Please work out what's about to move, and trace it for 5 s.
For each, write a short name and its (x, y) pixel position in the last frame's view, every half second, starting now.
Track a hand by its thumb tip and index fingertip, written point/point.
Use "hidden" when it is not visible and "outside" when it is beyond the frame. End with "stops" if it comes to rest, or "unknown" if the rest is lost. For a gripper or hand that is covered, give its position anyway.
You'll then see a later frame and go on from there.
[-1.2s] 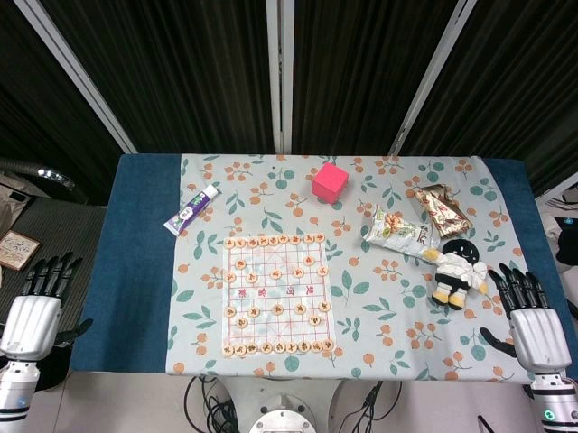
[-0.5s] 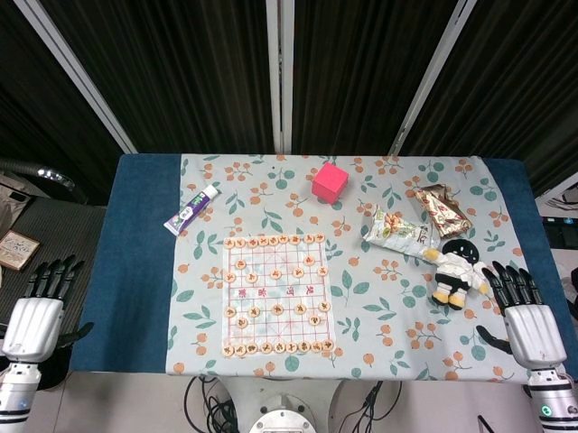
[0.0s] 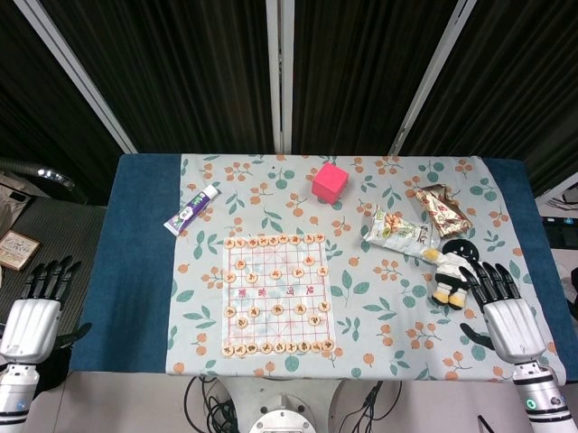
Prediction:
left robot hand: (90, 324)/(79, 262) (98, 323)/(89, 262) (132, 328)/(136, 276) (209, 337)/(231, 302) (226, 335)/(249, 311) (232, 330)/(254, 316) (233, 330)/(253, 318) (232, 330)/(252, 318) (229, 329)/(251, 317) stops
right robot hand: (461, 325)/(460, 267) (460, 325)/(459, 267) (475, 318)/(482, 261) (514, 312)/(543, 252) (526, 310)/(560, 250) (530, 310)/(566, 250) (527, 311)/(561, 251) stops

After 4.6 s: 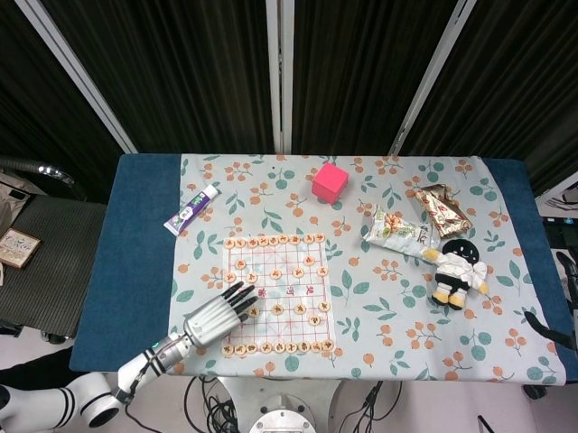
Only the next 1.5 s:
left robot hand: (226, 329)/(247, 316) (225, 329)/(248, 315) (217, 333)/(241, 315) (135, 317)/(135, 272)
right robot hand: (525, 312)/(557, 253) (526, 312)/(558, 253) (530, 312)/(565, 253) (522, 324)/(552, 265)

